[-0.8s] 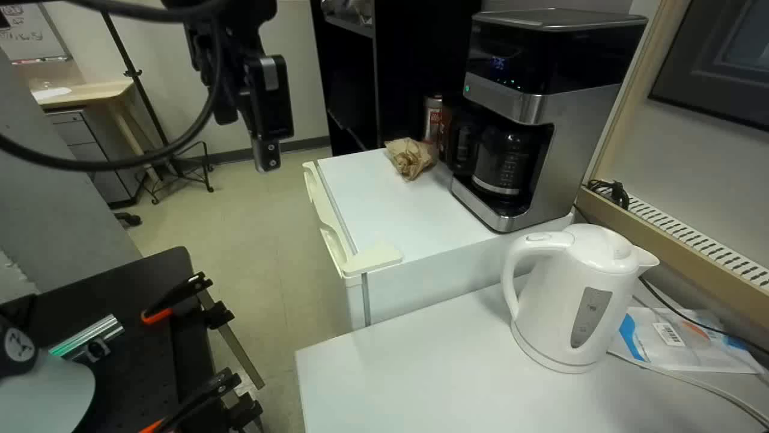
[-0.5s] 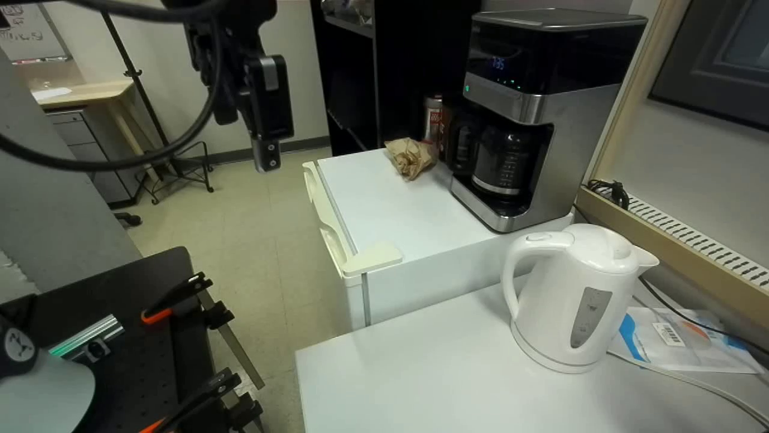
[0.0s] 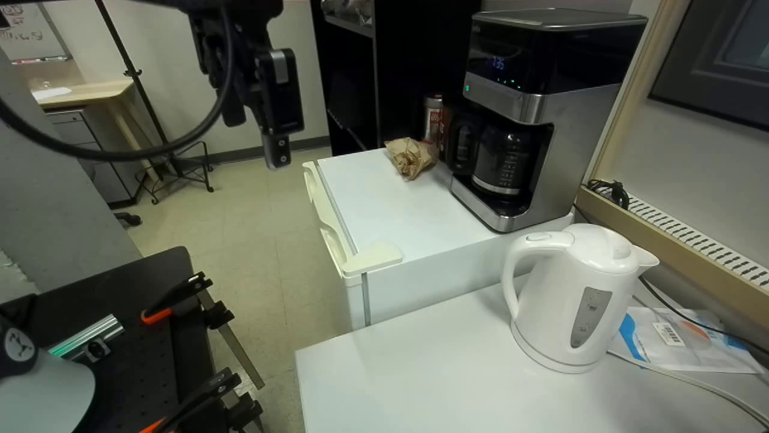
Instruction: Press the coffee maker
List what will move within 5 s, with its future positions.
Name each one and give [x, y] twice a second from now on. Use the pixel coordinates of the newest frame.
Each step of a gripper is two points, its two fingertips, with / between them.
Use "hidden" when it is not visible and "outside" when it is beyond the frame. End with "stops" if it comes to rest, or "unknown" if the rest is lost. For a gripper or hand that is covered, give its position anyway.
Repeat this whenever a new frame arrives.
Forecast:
robot gripper: [273, 167]/[284, 165] [342, 154]/[351, 150] [389, 131]/[397, 128] [434, 109]/[442, 105] [456, 105]/[463, 101] [475, 102]/[482, 99] [495, 100]/[501, 96] [500, 101]/[505, 98] [502, 103]/[507, 99] [486, 106]/[491, 102] [457, 101]/[461, 97]

